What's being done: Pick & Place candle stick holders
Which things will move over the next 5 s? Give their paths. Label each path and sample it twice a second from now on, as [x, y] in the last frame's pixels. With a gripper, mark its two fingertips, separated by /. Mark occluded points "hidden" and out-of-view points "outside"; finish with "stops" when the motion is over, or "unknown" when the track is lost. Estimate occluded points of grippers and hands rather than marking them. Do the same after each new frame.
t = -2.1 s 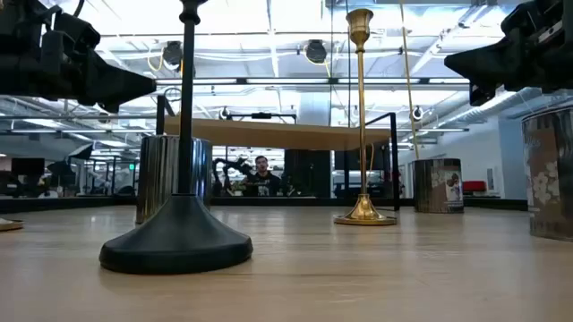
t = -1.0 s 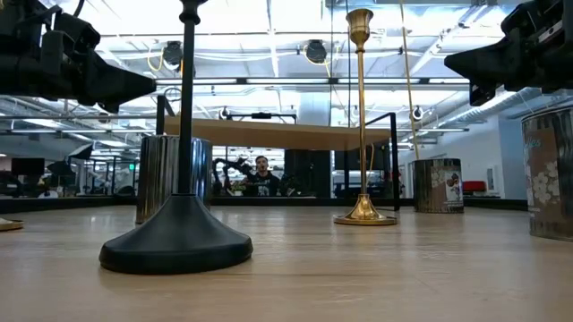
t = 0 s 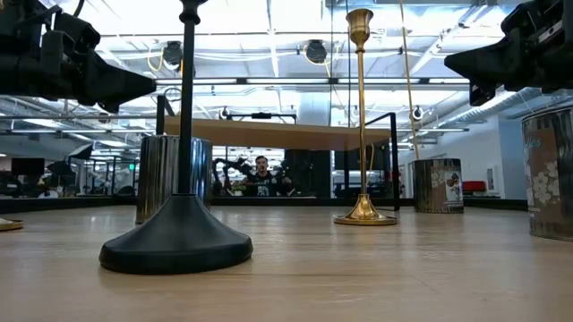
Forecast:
robot's left gripper: [156, 88]/[152, 84] [156, 88]/[152, 84] [156, 88]/[152, 84] [156, 88]/[152, 84] [156, 88]/[152, 84] [156, 88]/[152, 84] [156, 88]/[152, 84] [156, 88]/[152, 84] [156, 87]/[152, 84] [156, 85]/[153, 81] [157, 72]/[154, 68]
robot's right gripper: [447, 80]/[447, 80] [447, 80]/[447, 80] [447, 80]/[447, 80] [447, 80]/[447, 80] [447, 80]/[447, 80] [447, 80]/[447, 80] [447, 80]/[447, 80] [447, 80]/[447, 80] [447, 79]/[447, 79] [456, 18]/[456, 18] [448, 32]/[448, 32]

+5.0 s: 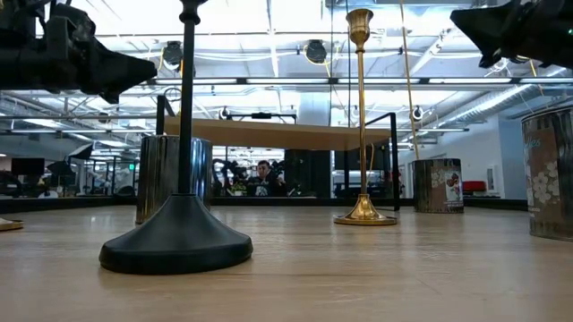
gold candlestick holder: [363, 117] [363, 117] [363, 117] [362, 117] [361, 119] [363, 102] [367, 56] [353, 36] [341, 53] [337, 88] [339, 89]
robot's left gripper: [157, 72]/[154, 68] [156, 66]/[153, 62] [152, 56]/[147, 51] [156, 61]/[146, 50] [157, 61]/[146, 50] [157, 61]/[146, 50] [157, 61]/[146, 50] [153, 41]/[143, 28] [153, 42]/[143, 28] [154, 45]/[143, 32] [154, 46]/[144, 33]
robot's right gripper: [448, 32]/[448, 32] [446, 22]/[437, 31] [396, 58]/[386, 70] [361, 67]/[353, 81] [346, 74]/[340, 84] [343, 74]/[342, 75] [362, 13]/[361, 15] outside [337, 33]/[338, 34] [335, 67]/[336, 67] [336, 69]/[337, 70]

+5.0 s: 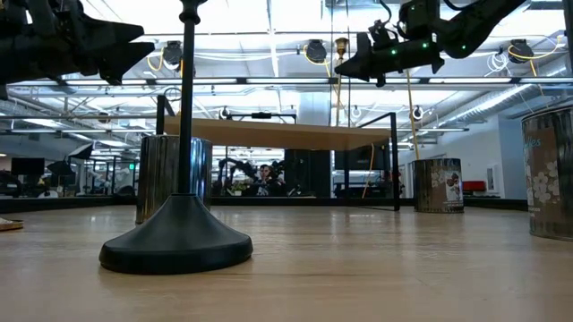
robot's left gripper: [154, 46]/[144, 33] [154, 46]/[144, 33] [157, 63]/[146, 52] [141, 62]/[115, 50] [120, 61]/[80, 44] [134, 78]/[107, 66] [139, 77]/[116, 67] [140, 84]/[120, 72] [140, 84]/[120, 71] [139, 85]/[119, 69] [138, 84]/[116, 68]
robot's right gripper: [336, 69]/[337, 70] [335, 68]/[338, 72] [345, 55]/[349, 62] [356, 48]/[352, 58] [368, 31]/[357, 42] [347, 23]/[334, 36] [314, 28]/[299, 45] [327, 4]/[306, 26] outside/[296, 24] outside/[218, 16] [205, 8]/[197, 52]

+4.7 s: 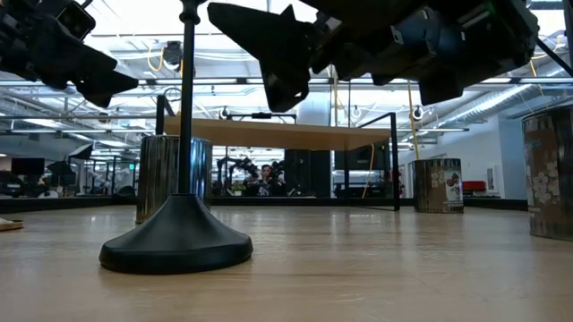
black candlestick holder: [182, 131] [182, 131] [182, 131] [182, 131] [182, 111] [245, 33] [278, 50] [278, 84] [282, 97] [276, 98] [276, 98]
robot's right gripper: outside/[203, 11] [203, 2]/[195, 47] [183, 3]/[179, 49] [144, 25]/[143, 59] [149, 51]/[149, 57] outside [277, 30]/[278, 30] [275, 76]/[276, 76] [281, 86]/[282, 87] [279, 89]/[283, 90] [270, 80]/[281, 83]

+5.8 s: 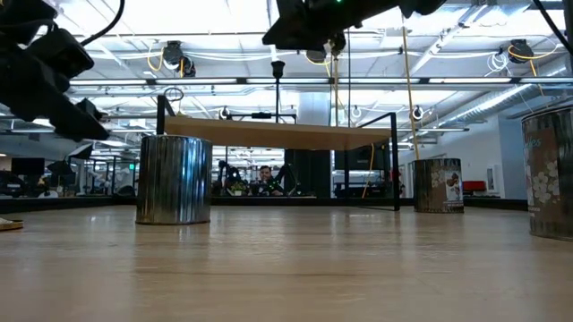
gold candlestick holder: [7, 224] [7, 224] [6, 224] [12, 184] [48, 28] [106, 31] [164, 35] [201, 45] [206, 63] [209, 78] [209, 78]
robot's left gripper: [108, 138]/[84, 124] [51, 141]/outside [37, 120]/outside outside outside outside [184, 5]/[185, 4] [210, 65]/[210, 64] [206, 82]/[206, 81] [206, 84]/[209, 82] [202, 81]/[204, 80]
robot's right gripper: [266, 43]/[278, 47] [262, 35]/[274, 39] [262, 34]/[274, 39] [262, 34]/[273, 39] [262, 33]/[274, 39] [262, 33]/[274, 39] [261, 32]/[273, 39] [262, 35]/[274, 42] [266, 50]/[278, 55] stops

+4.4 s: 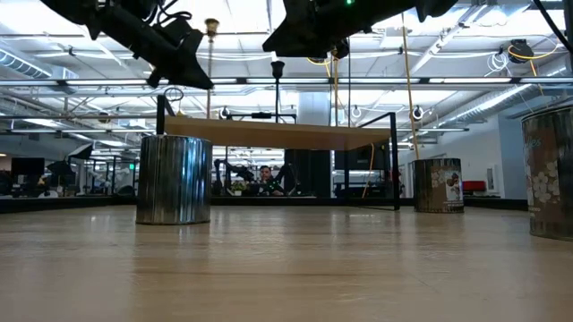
shiny ribbed metal can: [174, 180] [174, 180] [174, 180] [174, 180] [174, 180] [174, 180] [174, 180] [175, 179] [189, 153] [214, 56] [206, 81]
robot's left gripper: [206, 85]/[209, 84] [205, 82]/[208, 81] [185, 62]/[187, 59] outside [110, 14]/[98, 4] [146, 86]/[135, 83] [184, 122]/[158, 123] [176, 153]/[160, 156] [175, 143]/[174, 143] [209, 14]/[209, 14] [210, 65]/[210, 65]
robot's right gripper: [266, 50]/[278, 55] [266, 50]/[278, 55] [264, 51]/[276, 57] [259, 11]/[266, 25] outside/[268, 17] stops

